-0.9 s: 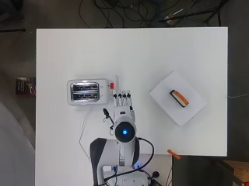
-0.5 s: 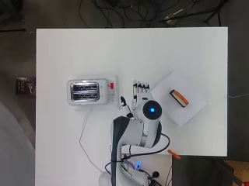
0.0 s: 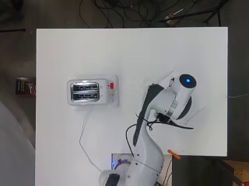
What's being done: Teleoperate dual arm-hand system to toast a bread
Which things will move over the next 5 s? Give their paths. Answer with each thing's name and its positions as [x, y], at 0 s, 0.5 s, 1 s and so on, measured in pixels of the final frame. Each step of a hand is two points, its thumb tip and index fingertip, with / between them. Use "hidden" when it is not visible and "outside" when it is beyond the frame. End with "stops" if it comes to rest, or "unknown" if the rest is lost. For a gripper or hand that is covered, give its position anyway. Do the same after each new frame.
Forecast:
slice of bread: hidden hidden [181, 98] hidden [174, 91] [133, 70] [93, 70] [88, 75] [88, 78] [89, 81] [87, 85]
five-fingered robot hand: [159, 88]/[172, 79] [160, 92]/[174, 84] [168, 98]/[180, 92] [177, 102]/[184, 98] [177, 97]/[182, 93] [140, 75]/[143, 70] [102, 73]/[103, 67] [96, 77]/[97, 72] [96, 80]/[97, 75] [98, 83]/[99, 78] [95, 87]/[96, 82]

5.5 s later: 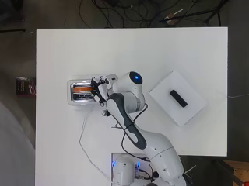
five-fingered robot hand: [92, 91]/[93, 86] [81, 95]/[84, 80] [99, 81]/[109, 63] [119, 78]/[134, 61] [115, 82]/[129, 66] [109, 84]/[121, 70] [108, 84]/[120, 71] [108, 84]/[119, 72] [114, 83]/[125, 71] [109, 83]/[120, 71] [108, 84]/[122, 73]

